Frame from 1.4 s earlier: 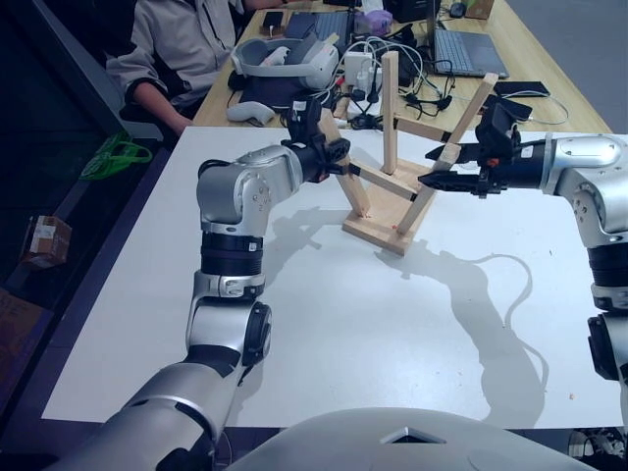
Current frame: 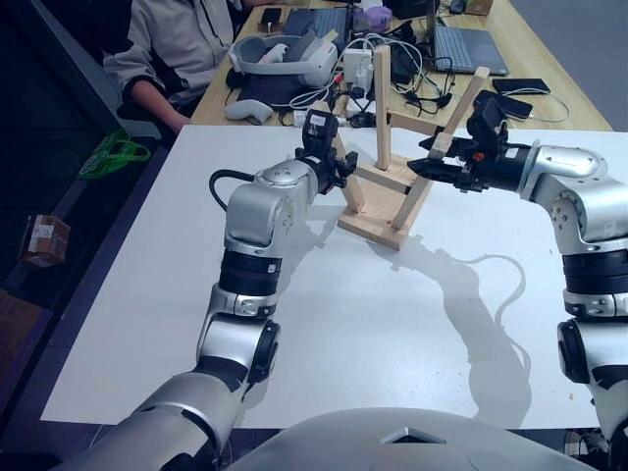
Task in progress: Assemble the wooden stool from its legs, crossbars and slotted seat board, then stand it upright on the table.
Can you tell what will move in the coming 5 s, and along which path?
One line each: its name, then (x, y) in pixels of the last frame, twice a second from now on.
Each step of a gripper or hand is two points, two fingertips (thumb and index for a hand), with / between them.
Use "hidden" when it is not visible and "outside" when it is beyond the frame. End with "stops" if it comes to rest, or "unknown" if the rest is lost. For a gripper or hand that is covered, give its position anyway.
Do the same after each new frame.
slotted wooden seat board: (386, 199) (382, 197) (378, 195) (374, 192) (371, 193) (369, 194) (367, 195) (367, 196) (370, 189) stops
wooden stool leg: (422, 182) (417, 179) (411, 176) (406, 174) (402, 178) (401, 179) (399, 180) (398, 181) (400, 176) stops
wooden stool leg: (338, 157) (334, 154) (330, 150) (327, 147) (319, 145) (317, 145) (314, 150) (314, 152) (321, 140) stops
wooden stool leg: (383, 108) (381, 105) (380, 103) (379, 100) (372, 101) (370, 101) (368, 102) (368, 103) (375, 95) stops
wooden stool leg: (453, 123) (450, 121) (447, 119) (444, 118) (439, 118) (437, 118) (435, 118) (435, 119) (441, 116) stops
wooden crossbar with black ends: (380, 178) (374, 173) (369, 169) (363, 165) (359, 168) (357, 169) (354, 173) (354, 174) (357, 168) stops
wooden crossbar with black ends: (415, 125) (413, 122) (411, 120) (409, 118) (403, 119) (402, 119) (398, 120) (398, 120) (405, 115) stops
left gripper: (329, 142)/(354, 154) (323, 115)/(348, 122) (317, 89)/(341, 89) (311, 62)/(335, 57) outside outside (329, 0)/(358, 6) (344, 163)/(369, 170) (329, 42)/(358, 47) (276, 67)/(302, 70) (314, 76)/(337, 80)
right gripper: (407, 164)/(418, 143) (402, 160)/(413, 140) (396, 157)/(409, 137) (391, 153)/(404, 133) (386, 160)/(399, 139) (385, 161)/(398, 142) (383, 163)/(395, 143) (383, 164)/(395, 144) (386, 159)/(398, 139) stops

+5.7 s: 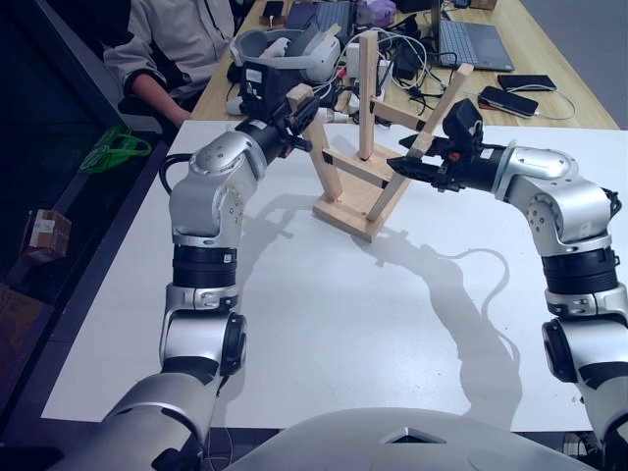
slotted wooden seat board: (363, 190) (355, 185) (350, 181) (348, 177) (373, 180) (422, 183) (410, 191) (405, 193) (409, 190) (411, 188) (415, 187)
wooden stool leg: (399, 177) (392, 167) (390, 159) (393, 156) (422, 154) (470, 142) (480, 161) (468, 167) (476, 163) (482, 160) (487, 158)
wooden stool leg: (315, 143) (306, 143) (302, 139) (305, 133) (332, 148) (375, 166) (387, 144) (374, 157) (383, 162) (391, 162) (397, 161)
wooden stool leg: (367, 95) (349, 92) (338, 87) (338, 81) (346, 89) (373, 104) (397, 94) (386, 100) stops
wooden stool leg: (435, 117) (418, 108) (408, 101) (408, 98) (419, 93) (449, 85) (470, 105) (461, 106) (456, 104) (452, 102) (454, 99)
wooden crossbar with black ends: (355, 170) (348, 165) (345, 159) (348, 155) (376, 161) (423, 164) (432, 164) (420, 172) (427, 173) (433, 171) (438, 168)
wooden crossbar with black ends: (397, 116) (381, 110) (372, 103) (372, 98) (382, 100) (409, 103) (431, 110) (421, 112) (417, 111) stops
left gripper: (296, 92)/(319, 98) (282, 96)/(305, 101) (277, 94)/(300, 98) (282, 87)/(306, 90) (309, 119)/(334, 125) (353, 146)/(377, 154) (377, 117)/(400, 125) (360, 124)/(385, 132) (328, 82)/(350, 82) (318, 73)/(340, 69) (311, 89)/(337, 87)
right gripper: (387, 161)/(398, 141) (377, 150)/(389, 130) (376, 141)/(386, 121) (382, 136)/(392, 117) (402, 122)/(416, 102) (429, 101)/(460, 70) (451, 130)/(492, 96) (450, 115)/(490, 91) (429, 176)/(462, 131) (471, 105)/(519, 77) (497, 27)/(559, 23)

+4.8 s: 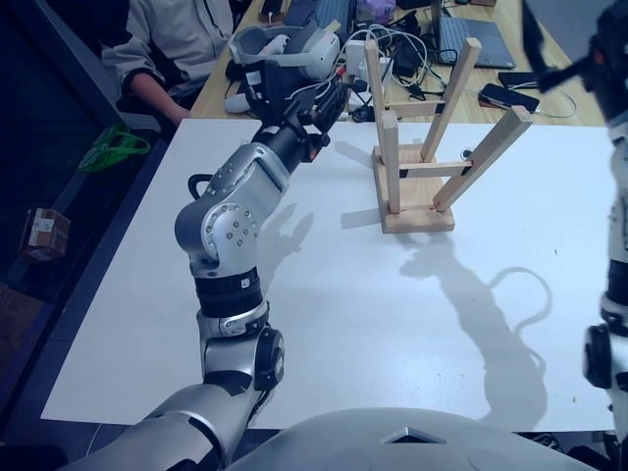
slotted wooden seat board: (411, 187) (421, 185) (435, 183) (453, 184) (424, 193) (395, 203) (373, 212) (381, 204) (390, 205) (396, 206) (401, 207)
wooden stool leg: (483, 159) (494, 156) (511, 147) (534, 124) (505, 133) (476, 142) (449, 144) (448, 131) (450, 127) stops
wooden stool leg: (391, 162) (406, 160) (437, 159) (506, 162) (477, 168) (449, 174) (431, 185) (445, 184) (462, 181) (473, 177) (481, 175)
wooden stool leg: (379, 101) (387, 100) (399, 103) (409, 121) (375, 126) (341, 131) (316, 153) (329, 167) (343, 175) (355, 182) (363, 186)
wooden stool leg: (450, 100) (459, 97) (463, 93) (448, 92) (417, 101) (386, 110) (352, 120) (350, 118) (352, 122) (351, 127) (351, 129)
wooden crossbar with black ends: (434, 170) (444, 166) (464, 161) (509, 156) (481, 163) (452, 170) (432, 172) (439, 163) (448, 158) (452, 155) (456, 152)
wooden crossbar with black ends: (414, 109) (422, 107) (431, 107) (432, 111) (400, 119) (368, 127) (337, 143) (342, 146) (350, 151) (353, 155) (356, 156)
left gripper: (322, 85)/(345, 83) (295, 95)/(324, 93) (273, 103)/(308, 101) (277, 101)/(314, 99) (286, 97)/(321, 94) (294, 92)/(328, 89) (295, 92)/(325, 89) (314, 90)/(343, 88) (325, 100)/(352, 100) (292, 130)/(315, 134) (320, 182)/(338, 200)
right gripper: (523, 0)/(589, 0) (457, 68)/(514, 58) (425, 124)/(475, 109) (501, 130)/(551, 124) (472, 135)/(506, 127) (443, 140)/(461, 131) (425, 160)/(432, 144) (428, 179)/(440, 148) outside outside (490, 220)/(507, 192)

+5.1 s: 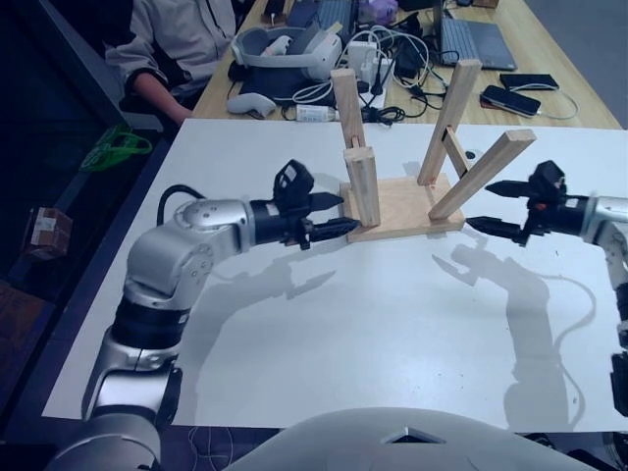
slotted wooden seat board: (401, 207) (391, 207) (379, 211) (370, 200) (366, 186) (366, 183) (362, 174) (353, 135) (295, 143) stops
wooden stool leg: (449, 122) (438, 122) (433, 130) (441, 165) (450, 197) (446, 194) (432, 181) (411, 184) (354, 194) stops
wooden stool leg: (482, 175) (468, 176) (448, 172) (446, 157) (452, 146) (450, 143) (443, 129) (451, 136) (428, 213) stops
wooden stool leg: (363, 186) (350, 188) (322, 166) (342, 127) (375, 101) (374, 99) (364, 93) (397, 71) (356, 82) stops
wooden stool leg: (351, 129) (340, 130) (335, 126) (353, 144) (371, 161) (370, 157) (361, 149) (378, 129) (357, 144) stops
wooden crossbar with black ends: (456, 152) (445, 154) (435, 157) (436, 168) (440, 179) (438, 174) (429, 164) (424, 167) (383, 220) stops
wooden crossbar with black ends: (357, 156) (347, 158) (333, 151) (351, 141) (375, 135) (373, 133) (364, 126) (391, 103) (357, 118) stops
left gripper: (344, 199)/(360, 223) (365, 208)/(377, 234) (368, 210)/(379, 237) (368, 202)/(380, 230) (325, 176)/(347, 190) (260, 146)/(297, 140) (261, 147)/(297, 140) (263, 147)/(299, 141) (268, 146)/(303, 141) (284, 143)/(319, 141) (285, 144)/(319, 142)
right gripper: (465, 221)/(485, 187) (440, 212)/(454, 187) (431, 198)/(441, 183) (432, 175)/(442, 170) (436, 176)/(450, 170) (431, 191)/(443, 174) (416, 167)/(414, 146) (407, 144)/(423, 125) (398, 155)/(413, 150) (399, 158)/(416, 156) (412, 140)/(433, 140)
hand on the left: (198, 125)/(195, 135) (198, 125)/(195, 135) (197, 125)/(194, 135) (197, 125)/(194, 135) (198, 125)/(195, 135) (198, 125)/(195, 136) (196, 126)/(194, 136) (199, 125)/(196, 136) (197, 125)/(193, 136) (186, 132)/(182, 144) (146, 162)/(145, 172)

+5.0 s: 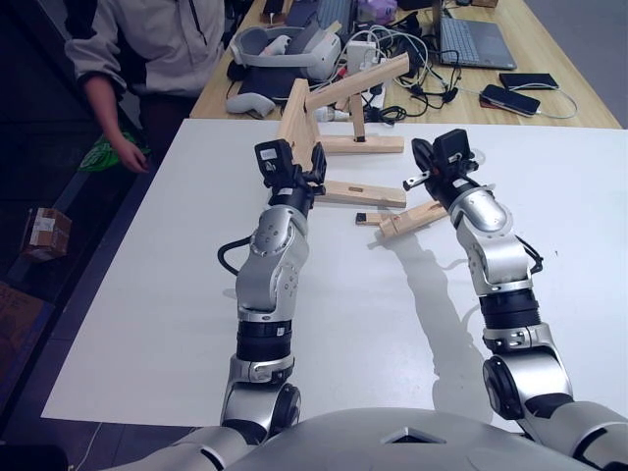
slotted wooden seat board: (295, 143) (295, 143) (295, 143) (295, 143) (286, 142) (271, 140) (264, 139) (262, 137) (261, 137) (260, 137) (255, 138)
wooden stool leg: (354, 194) (354, 194) (354, 194) (354, 194) (344, 198) (335, 199) (331, 197) stops
wooden stool leg: (428, 213) (428, 213) (428, 213) (428, 213) (416, 209) (407, 204) (399, 198) (392, 191) (359, 138) (349, 137) (347, 145)
wooden stool leg: (356, 82) (356, 82) (356, 82) (356, 82) (355, 86) (341, 84) (333, 83) (330, 81) (330, 81) (328, 82) (323, 83)
wooden stool leg: (357, 144) (357, 144) (357, 144) (357, 144) (357, 149) (346, 146) (339, 144) stops
wooden crossbar with black ends: (383, 220) (383, 220) (383, 220) (383, 220) (383, 225) (380, 226) (371, 219) (359, 207) (339, 153) (327, 157) (328, 161)
wooden crossbar with black ends: (357, 118) (357, 118) (357, 118) (357, 118) (355, 121) (342, 118) (335, 116) (333, 115) stops
left gripper: (285, 144)/(319, 142) (283, 146)/(318, 143) (282, 147)/(317, 144) (281, 146)/(316, 143) (281, 146)/(316, 143) (280, 146)/(315, 143) (276, 141)/(312, 138) (270, 132)/(306, 130) (274, 138)/(310, 135) (278, 142)/(313, 139) (279, 144)/(314, 141)
right gripper: (412, 140)/(433, 140) (413, 143)/(433, 143) (413, 144)/(433, 144) (413, 144)/(433, 144) (412, 145)/(433, 144) (438, 126)/(461, 127) (439, 125)/(462, 118) (419, 139)/(442, 120) (416, 146)/(446, 115) (411, 149)/(439, 117) (409, 150)/(437, 117)
hand on the left: (146, 162)/(145, 172) (148, 205)/(147, 219) (89, 208)/(98, 219) (339, 204)/(352, 224) (388, 204)/(405, 229) (380, 211)/(388, 232) (376, 208)/(378, 224) (376, 197)/(378, 210) (332, 168)/(355, 163) (326, 174)/(345, 169) (327, 178)/(346, 174)
hand on the right: outside (220, 8)/(233, 12) outside (282, 112)/(308, 116) (277, 107)/(301, 115) (264, 103)/(289, 111) (255, 102)/(282, 110) (251, 101)/(279, 112) (251, 101)/(279, 113) (251, 101)/(279, 114) (248, 101)/(273, 115)

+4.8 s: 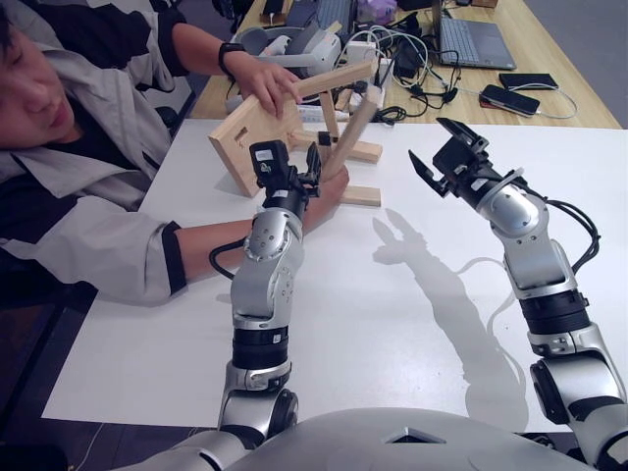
slotted wooden seat board: (255, 137) (256, 138) (243, 134) (246, 136) (246, 136) (246, 135) (247, 135) (248, 135) (252, 135) (253, 134) (321, 167)
wooden stool leg: (329, 193) (329, 194) (314, 184) (304, 190) (298, 192) (299, 190) (302, 191) (304, 191) (306, 194) (305, 195) (388, 210)
wooden stool leg: (347, 141) (345, 150) (318, 138) (303, 145) (294, 140) (293, 126) (293, 128) (290, 128) (289, 131) (286, 134) (394, 153)
wooden stool leg: (321, 83) (327, 83) (301, 60) (306, 72) (309, 79) (311, 80) (312, 80) (313, 81) (317, 81) (320, 81) (370, 93)
wooden stool leg: (337, 146) (336, 146) (329, 131) (326, 137) (324, 141) (325, 142) (325, 142) (325, 143) (328, 143) (330, 145) (365, 154)
wooden crossbar with black ends: (327, 158) (329, 165) (306, 154) (293, 156) (287, 156) (290, 155) (293, 158) (293, 159) (293, 162) (289, 163) (389, 183)
wooden crossbar with black ends: (330, 117) (330, 118) (310, 95) (314, 106) (317, 112) (318, 113) (318, 113) (319, 114) (322, 113) (324, 115) (370, 128)
right gripper: (409, 150)/(437, 118) (409, 149)/(437, 117) (407, 150)/(434, 118) (402, 151)/(429, 119) (398, 153)/(426, 122) (397, 155)/(424, 125) (397, 155)/(425, 125) (399, 154)/(427, 124) (399, 150)/(427, 118) (399, 150)/(426, 117) (387, 157)/(410, 118)
hand on the left: (326, 174)/(345, 169) (328, 185)/(346, 183) (305, 175)/(323, 172) (285, 174)/(306, 174) (271, 165)/(296, 168) (268, 147)/(292, 154) (265, 133)/(285, 145) (262, 128)/(276, 141) (278, 146)/(298, 148) (287, 156)/(310, 153) (257, 231)/(276, 245)
hand on the right: (248, 101)/(273, 115) (248, 101)/(274, 116) (235, 98)/(260, 111) (236, 97)/(261, 110) (237, 97)/(262, 110) (237, 97)/(262, 110) (237, 98)/(263, 111) (237, 100)/(262, 113) (236, 108)/(260, 120) (235, 113)/(258, 125) (305, 171)/(332, 157)

